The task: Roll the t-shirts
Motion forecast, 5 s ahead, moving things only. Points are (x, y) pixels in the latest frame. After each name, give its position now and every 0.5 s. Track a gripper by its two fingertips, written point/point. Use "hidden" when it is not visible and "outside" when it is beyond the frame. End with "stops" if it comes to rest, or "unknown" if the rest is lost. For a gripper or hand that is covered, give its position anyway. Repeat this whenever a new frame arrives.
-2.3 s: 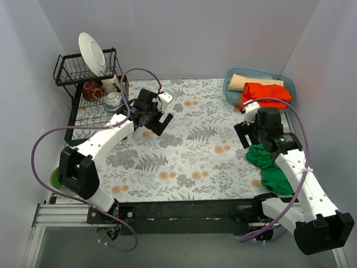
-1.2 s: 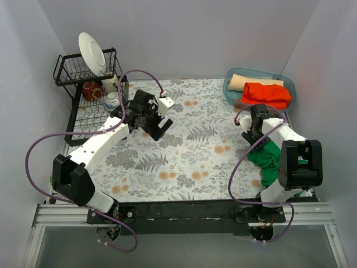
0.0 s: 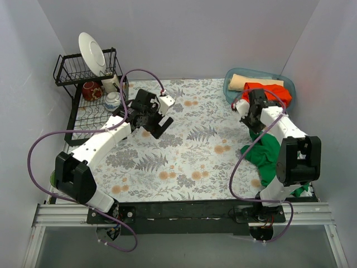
green t-shirt: (273, 164) (217, 122) (189, 115) (181, 133) (180, 136) (180, 136) (181, 135) (184, 128) (189, 109) (179, 137) (187, 137)
robot's left gripper: (148, 119)/(162, 132) (133, 100)/(152, 109) (139, 95)/(158, 106) (108, 82)/(133, 87) (138, 128)/(154, 138) (143, 149)/(155, 159) (144, 157)/(151, 164) (146, 150)/(146, 151) (124, 100)/(126, 101) (123, 88)/(124, 89) (137, 110)/(138, 111)
robot's right gripper: (257, 133)/(257, 133) (235, 61)/(235, 61) (220, 92)/(220, 92) (154, 117)/(157, 109) (202, 111)/(208, 105) (205, 120)/(210, 115) (207, 115)/(208, 114) (211, 101)/(211, 101) (240, 71)/(240, 71) (256, 95)/(256, 95) (246, 147)/(248, 143)

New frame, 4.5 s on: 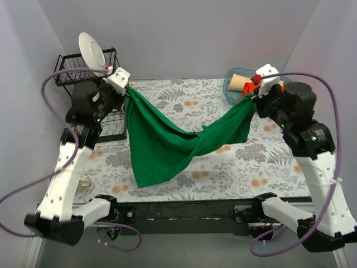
green t-shirt: (178, 139) (187, 137) (195, 148) (195, 148) (195, 148) (196, 136) (195, 139) (195, 148) (196, 150) stops
robot's left gripper: (125, 87)/(127, 88) (137, 112)/(138, 112) (145, 130)/(146, 130) (145, 131)/(146, 132) (145, 133)/(146, 134) (142, 128)/(143, 129) (137, 104)/(138, 104) (138, 109)/(139, 109) (142, 123)/(143, 124) (143, 131)/(144, 132) (143, 133)/(144, 133)
robot's right gripper: (255, 96)/(255, 96) (246, 147)/(249, 143) (235, 149)/(244, 142) (234, 145)/(241, 141) (234, 141)/(236, 140) (234, 129)/(234, 129) (229, 146)/(230, 142) (227, 136)/(234, 124) (219, 121)/(226, 114) (218, 123)/(224, 119) (220, 119)/(220, 119)

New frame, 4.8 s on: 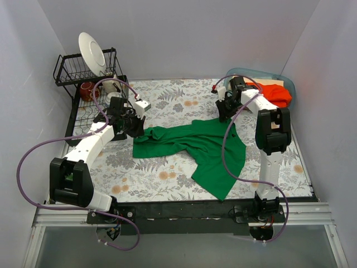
green t-shirt: (197, 151) (199, 147) (199, 140) (198, 136) (200, 141) (202, 146) (202, 147) (203, 144) (202, 124) (201, 88) (207, 111)
robot's left gripper: (143, 133)/(144, 133) (140, 129)/(140, 129) (128, 113)/(129, 114) (141, 121)/(144, 124) (141, 151)/(146, 156) (142, 145)/(146, 150) (144, 142)/(148, 146) (147, 142)/(148, 142) (129, 84)/(130, 85) (106, 52)/(108, 53) (70, 60)/(72, 61)
robot's right gripper: (220, 121)/(221, 120) (224, 105)/(224, 105) (242, 96)/(242, 96) (255, 95)/(255, 95) (253, 113)/(253, 113) (251, 112)/(251, 112) (250, 113)/(250, 113) (252, 113)/(252, 113) (270, 70)/(270, 70) (313, 45)/(313, 45) outside

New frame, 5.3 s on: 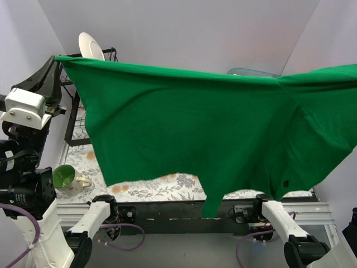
green t-shirt: (209, 127) (194, 169) (199, 174) (199, 153) (198, 147) (195, 149) (191, 153) (193, 157) stops
robot's left gripper: (53, 53)/(56, 54) (124, 94)/(125, 95) (140, 117)/(141, 118) (145, 103)/(146, 103) (146, 87)/(146, 88) (148, 95)/(148, 96) (139, 93)/(140, 93) (137, 113)/(137, 114) (132, 121)/(133, 124) (142, 104)/(147, 111) (142, 106)/(149, 112)
robot's right gripper: outside (277, 96)/(277, 96) (251, 117)/(251, 117) (251, 93)/(251, 93) (252, 94)/(252, 94) (254, 99)/(254, 99) (251, 124)/(251, 124) (247, 142)/(247, 142) (242, 158)/(244, 155) (245, 143)/(250, 137) (251, 138)/(256, 134)

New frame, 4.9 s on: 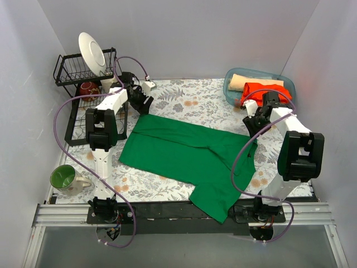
green t-shirt: (194, 160) (194, 160) (197, 159) (205, 154) (208, 153) (208, 153) (208, 153) (208, 152) (206, 149) (204, 146) (204, 146)
robot's left gripper: (142, 107)/(149, 113) (142, 106)/(149, 112) (142, 106)/(150, 113) (147, 108)/(154, 114) (156, 117)/(158, 119) (152, 116)/(156, 119) (155, 108)/(155, 109) (154, 122)/(155, 122) (149, 121)/(150, 122) (146, 115)/(149, 117) (148, 117)/(151, 119)
robot's right gripper: (251, 137)/(257, 133) (253, 143)/(258, 140) (255, 141)/(259, 139) (260, 129)/(262, 127) (263, 121)/(266, 119) (257, 130)/(257, 130) (257, 128)/(257, 128) (257, 126)/(257, 126) (254, 123)/(254, 123) (241, 119)/(247, 113) (229, 126)/(233, 123)

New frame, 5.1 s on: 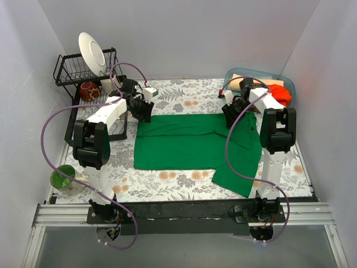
robot's left gripper: (148, 120)/(151, 122) (146, 119)/(149, 121) (146, 119)/(150, 121) (145, 118)/(148, 121) (145, 126)/(148, 128) (142, 130)/(145, 132) (143, 117)/(148, 121) (142, 125)/(148, 130) (139, 132)/(145, 136) (140, 132)/(145, 137) (139, 129)/(144, 133)
robot's right gripper: (227, 127)/(231, 124) (226, 129)/(229, 127) (227, 128)/(227, 128) (219, 143)/(220, 143) (223, 139)/(227, 135) (242, 125)/(246, 123) (245, 130)/(250, 124) (249, 184)/(245, 175) (247, 192)/(242, 186) (249, 196)/(244, 190) (249, 197)/(245, 192)

